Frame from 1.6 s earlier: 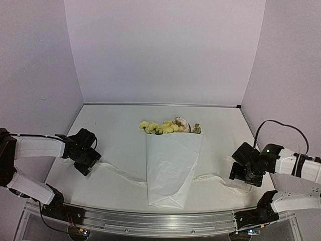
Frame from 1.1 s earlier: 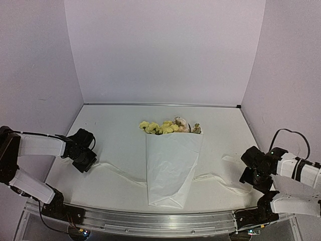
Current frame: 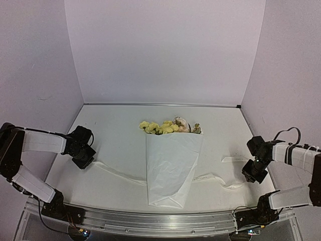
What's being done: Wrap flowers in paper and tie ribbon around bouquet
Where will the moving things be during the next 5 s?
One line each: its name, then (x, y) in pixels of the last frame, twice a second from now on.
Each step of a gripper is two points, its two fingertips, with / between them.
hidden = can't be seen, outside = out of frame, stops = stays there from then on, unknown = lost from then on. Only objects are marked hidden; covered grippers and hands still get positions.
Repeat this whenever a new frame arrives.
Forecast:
cream printed ribbon: (168, 180) (167, 174) (166, 169) (173, 165) (187, 163) (198, 165) (202, 166) (198, 168) (189, 170) (179, 172) (178, 173)
robot's left gripper: (90, 161)/(90, 161) (86, 150)/(87, 150) (86, 148)/(86, 147) (88, 146)/(88, 146) (175, 128)/(175, 128) (187, 174)/(187, 174) (201, 165)/(201, 166) (202, 160)/(208, 172) (148, 133)/(158, 137) (137, 150)/(146, 152) (137, 154)/(146, 156)
robot's right gripper: (248, 180)/(248, 180) (243, 159)/(243, 159) (241, 143)/(241, 143) (241, 139)/(241, 139) (233, 144)/(233, 144) (227, 143)/(227, 143) (224, 132)/(224, 132) (218, 130)/(218, 130) (189, 126)/(189, 126) (182, 167)/(191, 166) (177, 161)/(187, 160)

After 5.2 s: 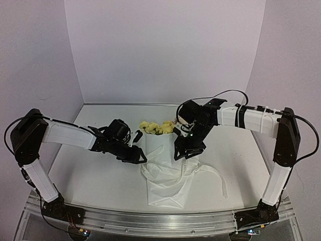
robot's left gripper: (139, 160)/(146, 161) (143, 160)/(145, 160) (143, 155)/(144, 155) (143, 164)/(143, 164) (141, 172)/(141, 172) (144, 177)/(144, 177) (150, 177)/(150, 177) (150, 169)/(151, 169) (155, 163)/(159, 163) (148, 162)/(155, 163) (152, 146)/(164, 151)
robot's right gripper: (175, 159)/(185, 158) (170, 165)/(177, 162) (162, 167)/(169, 163) (160, 169)/(165, 166) (162, 164)/(162, 164) (163, 156)/(163, 156) (161, 157)/(161, 157) (162, 159)/(162, 159) (163, 162)/(163, 162) (161, 163)/(167, 162) (188, 153)/(202, 152)

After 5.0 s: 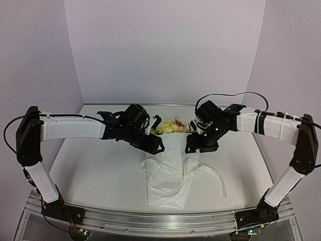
cream printed ribbon: (180, 173) (180, 173) (180, 173) (180, 173) (180, 173) (180, 173) (180, 173) (179, 172) (176, 168) (173, 163) (173, 164)
robot's left gripper: (152, 146)/(164, 150) (160, 151)/(171, 157) (163, 155)/(168, 158) (163, 152)/(169, 156) (163, 155)/(172, 161) (166, 157)/(167, 158) (166, 154)/(166, 154) (162, 146)/(162, 146) (126, 133)/(126, 133) (99, 144)/(100, 144) (93, 146)/(93, 146)
robot's right gripper: (186, 152)/(200, 152) (207, 159)/(222, 157) (210, 165)/(225, 161) (210, 167)/(224, 161) (212, 168)/(227, 163) (214, 167)/(225, 163) (212, 172)/(224, 168) (217, 175)/(218, 175) (227, 169)/(227, 169) (235, 165)/(235, 165) (244, 165)/(244, 165)

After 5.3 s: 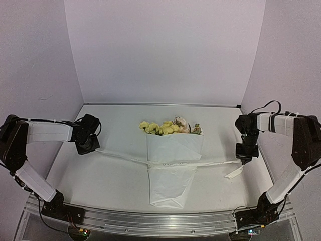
cream printed ribbon: (173, 164) (172, 163) (170, 164) (170, 164) (170, 164) (170, 164) (170, 164) (170, 164) (170, 163) (169, 161) (162, 157)
paper-wrapped flower bouquet: (172, 160) (172, 160) (172, 160) (172, 160) (172, 160) (172, 160) (172, 160) (172, 160) (172, 160) (172, 159) (167, 150)
robot's left gripper: (91, 148)/(91, 148) (92, 149)/(93, 149) (83, 146)/(98, 140) (104, 140)/(119, 139) (117, 141)/(130, 145) (132, 150)/(138, 163) (138, 157)/(141, 168) (143, 158)/(144, 167) (143, 163)/(144, 164) (137, 155)/(138, 155) (115, 147)/(116, 147)
robot's right gripper: (243, 163)/(243, 163) (245, 155)/(249, 155) (237, 157)/(247, 159) (212, 161)/(224, 166) (208, 160)/(213, 163) (207, 161)/(207, 161) (207, 161)/(207, 161) (207, 161)/(207, 161) (207, 161)/(207, 161) (212, 160)/(212, 160) (236, 164)/(236, 164)

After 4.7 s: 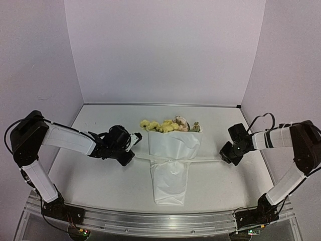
cream printed ribbon: (169, 160) (157, 154) (153, 156) (154, 158) (154, 158) (154, 158) (154, 158) (154, 157) (158, 152) (158, 154) (158, 159)
paper-wrapped flower bouquet: (172, 157) (163, 145) (159, 146) (159, 149) (159, 149) (159, 149) (159, 149) (159, 148) (166, 142) (168, 144) (166, 147)
robot's left gripper: (130, 154)/(130, 154) (105, 147)/(105, 147) (103, 154)/(104, 154) (111, 157)/(111, 157) (111, 157)/(111, 157) (111, 157)/(111, 157) (111, 157)/(111, 157) (110, 156)/(111, 156) (100, 148)/(100, 148) (97, 150)/(97, 150) (94, 152)/(94, 152)
robot's right gripper: (223, 158)/(223, 158) (242, 163)/(242, 163) (248, 165)/(248, 165) (245, 158)/(256, 167) (202, 161)/(213, 158) (176, 170)/(184, 160) (171, 167)/(178, 159) (178, 160)/(178, 160) (216, 157)/(216, 157) (220, 158)/(220, 158) (222, 163)/(222, 163)

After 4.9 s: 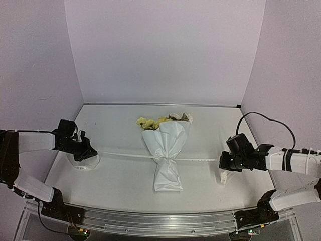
cream printed ribbon: (158, 158) (158, 162) (159, 164) (160, 165) (160, 165) (160, 165) (160, 165) (161, 165) (170, 167) stops
robot's left gripper: (95, 153)/(95, 153) (95, 151)/(95, 151) (94, 156)/(99, 154) (102, 144)/(112, 145) (109, 148)/(116, 154) (110, 153)/(115, 159) (111, 155)/(115, 160) (117, 155)/(118, 155) (125, 137)/(126, 137) stops
robot's right gripper: (223, 162)/(223, 162) (224, 170)/(224, 170) (229, 179)/(234, 177) (219, 172)/(234, 168) (215, 170)/(230, 166) (214, 171)/(228, 168) (214, 171)/(228, 168) (214, 170)/(227, 168) (195, 163)/(207, 161) (146, 159)/(157, 151) (128, 155)/(139, 146)

